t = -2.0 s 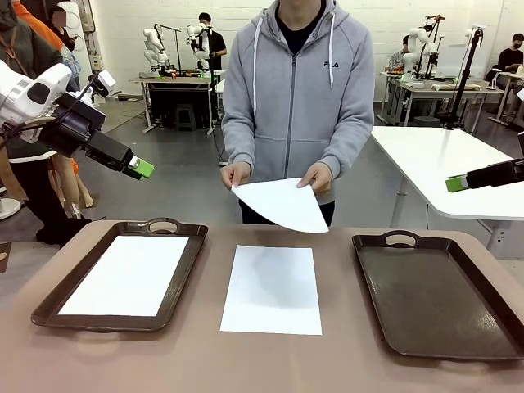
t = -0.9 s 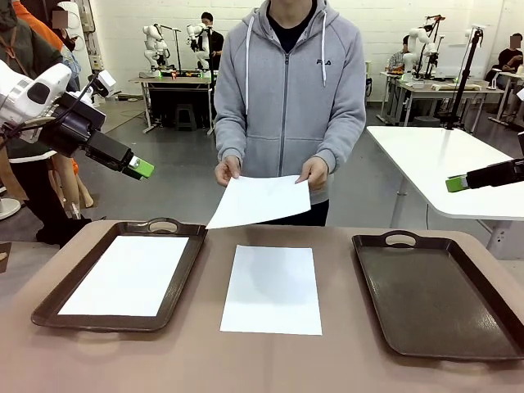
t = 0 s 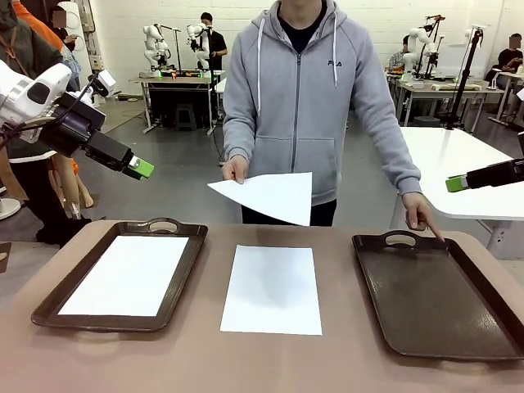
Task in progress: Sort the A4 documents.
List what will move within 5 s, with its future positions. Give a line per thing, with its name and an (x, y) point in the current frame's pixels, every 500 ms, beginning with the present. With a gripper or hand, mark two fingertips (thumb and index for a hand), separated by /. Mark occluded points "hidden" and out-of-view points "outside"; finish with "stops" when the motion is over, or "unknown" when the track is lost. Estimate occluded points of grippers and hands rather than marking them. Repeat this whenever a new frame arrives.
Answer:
white paper sheet: (271, 195) (263, 199) (260, 202) (262, 200) (266, 199) (268, 199) (268, 200) (266, 201) (265, 202) (266, 202) (265, 209)
hand on the left: (241, 183)/(232, 183) (235, 183)/(228, 183) (230, 186)/(221, 188) stops
hand on the right: (413, 226)/(444, 240) (409, 223)/(437, 237) (402, 218)/(431, 232) (398, 218)/(427, 231) stops
robot's right gripper: (475, 182)/(450, 185) (475, 182)/(450, 185) (475, 182)/(450, 185) (444, 221)/(421, 215) (365, 219)/(349, 199) (316, 214)/(313, 183) (293, 216)/(288, 186) (290, 217)/(286, 192) (283, 210)/(281, 198) (283, 204)/(283, 203) (283, 204)/(283, 203)

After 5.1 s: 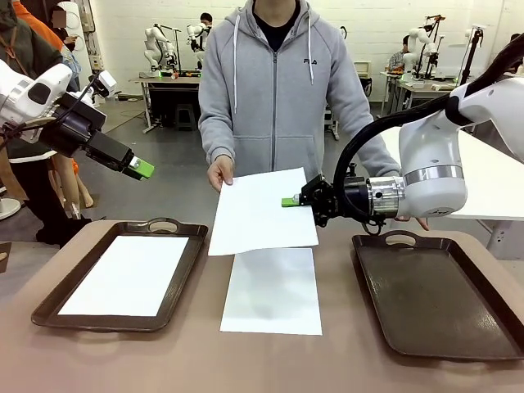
white paper sheet: (264, 211) (267, 215) (279, 219) (291, 222) (309, 229) (350, 252) (391, 276) (424, 294) (425, 292) stops
hand on the left: (230, 184)/(221, 191) (227, 189)/(221, 202) (225, 200)/(219, 209) (224, 211)/(217, 216) (223, 219)/(215, 222) stops
robot's right gripper: (283, 204)/(283, 204) (284, 204)/(284, 204) (284, 204)/(284, 204) (284, 204)/(284, 204) (318, 215)/(318, 215) (388, 238)/(388, 238) (410, 275)/(410, 275) (439, 285)/(438, 285) (441, 283)/(441, 283) (440, 282)/(440, 282) (443, 286)/(442, 285)

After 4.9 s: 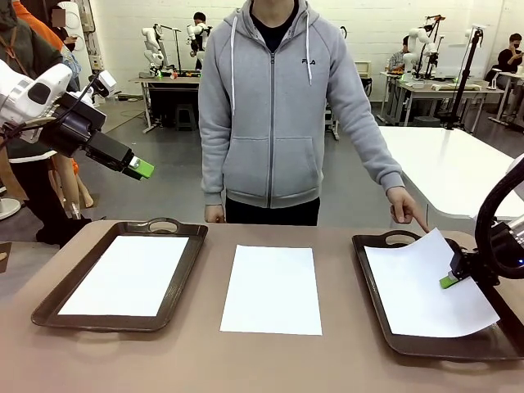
hand on the right: (400, 221)/(429, 233) (400, 220)/(428, 232) (399, 220)/(428, 232) (400, 219)/(428, 232) (402, 218)/(431, 230) (391, 209)/(407, 216) (334, 211)/(344, 215) (319, 216)/(326, 220) stops
robot's right gripper: (443, 286)/(443, 285) (449, 288)/(438, 280) (469, 286)/(444, 270) (484, 283)/(454, 267) (484, 284)/(454, 268) (484, 284)/(454, 268) (484, 284)/(454, 268) (482, 237)/(454, 233) (454, 146)/(441, 153) (452, 145)/(446, 154) (458, 165)/(457, 166)

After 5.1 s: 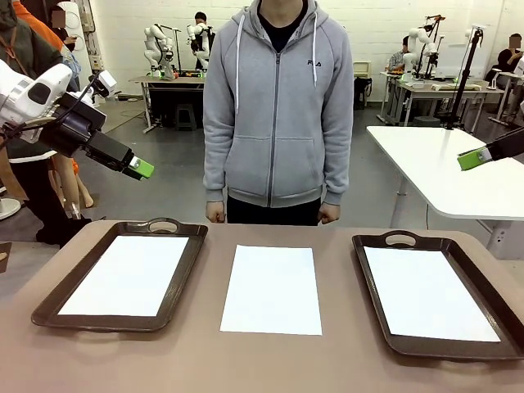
white paper sheet: (273, 289) (273, 289) (273, 289) (273, 289) (273, 289) (272, 288) (273, 282) (285, 234) (283, 199) (279, 200) (277, 196)
hand on the left: (222, 219)/(215, 222) (222, 219)/(215, 222) (226, 225)/(216, 228) (233, 233)/(219, 237) (239, 241)/(221, 247) (245, 246)/(227, 250) (241, 239)/(231, 240) (242, 205)/(237, 207) (247, 185)/(237, 186) (247, 182)/(237, 184) (248, 178)/(238, 181)
hand on the right: (318, 219)/(324, 223) (318, 219)/(324, 223) (316, 221)/(323, 227) (314, 226)/(322, 234) (312, 230)/(322, 242) (304, 234)/(315, 249) (302, 231)/(310, 247) (307, 204)/(312, 219) (305, 183)/(316, 186) stops

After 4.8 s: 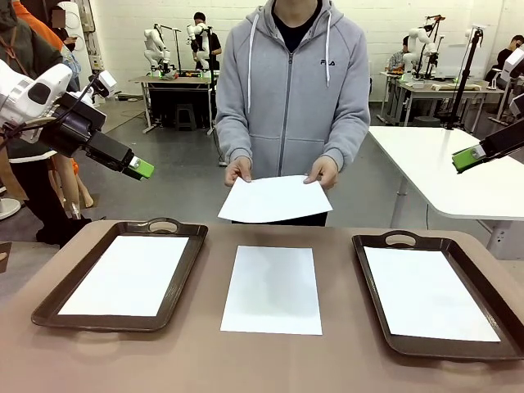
white paper sheet: (276, 199) (278, 191) (283, 188) (288, 186) (285, 186) (282, 187) (280, 184) stops
hand on the left: (248, 181)/(238, 183) (248, 174)/(238, 179) (213, 189)/(196, 198) (177, 203)/(154, 217) (168, 206)/(144, 221) stops
hand on the right: (305, 182)/(316, 185) (309, 180)/(321, 183) (314, 178)/(326, 181) (318, 176)/(331, 180) (315, 176)/(329, 179) (310, 176)/(326, 179) (309, 175)/(325, 178) stops
robot's left gripper: (151, 173)/(143, 175) (151, 173)/(143, 175) (151, 173)/(143, 175) (151, 173)/(143, 175) (151, 173)/(143, 175) (151, 173)/(143, 175) (155, 175)/(147, 179) (179, 171)/(167, 187) (208, 167)/(200, 191) (231, 168)/(226, 195) (253, 169)/(248, 199)

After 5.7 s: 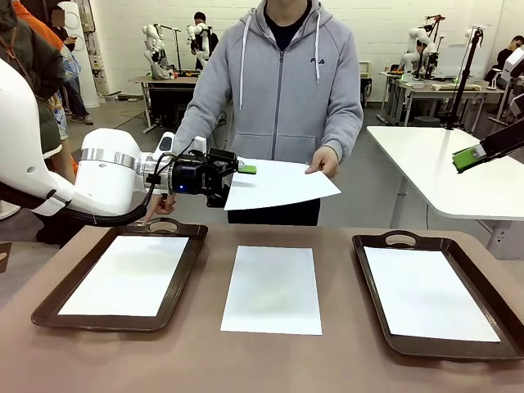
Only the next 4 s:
white paper sheet: (276, 183) (277, 183) (279, 186) (279, 190) (278, 193) (274, 197) (259, 201) (225, 204) (207, 226)
hand on the right: (305, 173)/(322, 175) (305, 173)/(322, 175) (305, 173)/(322, 176) (307, 173)/(321, 178) (310, 173)/(321, 180) (313, 180)/(321, 189) (319, 214)/(325, 219) (323, 223)/(329, 226) (324, 223)/(330, 226)
robot's left gripper: (258, 175)/(256, 191) (258, 181)/(258, 184) (257, 182)/(257, 183) (257, 181)/(257, 181) (257, 182)/(257, 182) (257, 182)/(257, 182) (253, 184)/(253, 184) (219, 179)/(219, 180) (195, 198)/(195, 199)

